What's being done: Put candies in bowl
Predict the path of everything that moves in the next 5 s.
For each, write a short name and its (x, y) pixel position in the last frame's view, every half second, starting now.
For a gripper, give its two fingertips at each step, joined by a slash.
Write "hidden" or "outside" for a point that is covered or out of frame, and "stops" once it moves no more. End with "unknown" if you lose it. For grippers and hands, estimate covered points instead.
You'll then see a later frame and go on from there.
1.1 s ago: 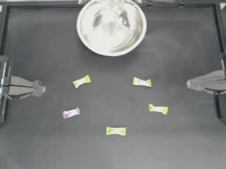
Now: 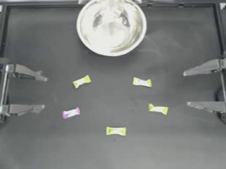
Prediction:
pink and white wrapped candy: (71, 113) (71, 113) (71, 113) (71, 113) (71, 113) (71, 113) (72, 113) (72, 113) (73, 112) (84, 89) (99, 46)
left gripper: (47, 79)/(44, 107) (56, 74)/(58, 97) (62, 81)/(64, 103) (68, 92)/(68, 114) (71, 99)/(72, 120) (73, 103)/(74, 123) (73, 106)/(74, 120) (73, 109)/(74, 117) (74, 109)/(75, 114) (85, 87)/(86, 91) (99, 43)/(101, 47)
right gripper: (184, 74)/(187, 104) (183, 74)/(186, 103) (182, 75)/(185, 103) (179, 76)/(183, 104) (179, 76)/(183, 104) (179, 75)/(183, 103) (178, 76)/(181, 104) (177, 76)/(180, 104) stops

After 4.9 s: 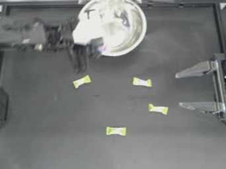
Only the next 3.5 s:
pink and white wrapped candy: (97, 49) (108, 29) (111, 21) (108, 21) stops
left gripper: (98, 46)/(99, 50) (108, 27)/(110, 31) (111, 19)/(113, 23) (108, 13)/(115, 28) (99, 34)/(103, 54) (87, 62)/(89, 85) (81, 76)/(81, 97) (74, 77)/(75, 97)
right gripper: (176, 76)/(179, 104) (176, 76)/(179, 104) (176, 76)/(179, 104) (176, 76)/(179, 104) (175, 76)/(178, 103) (174, 77)/(177, 103) (172, 73)/(174, 97) (170, 78)/(169, 98)

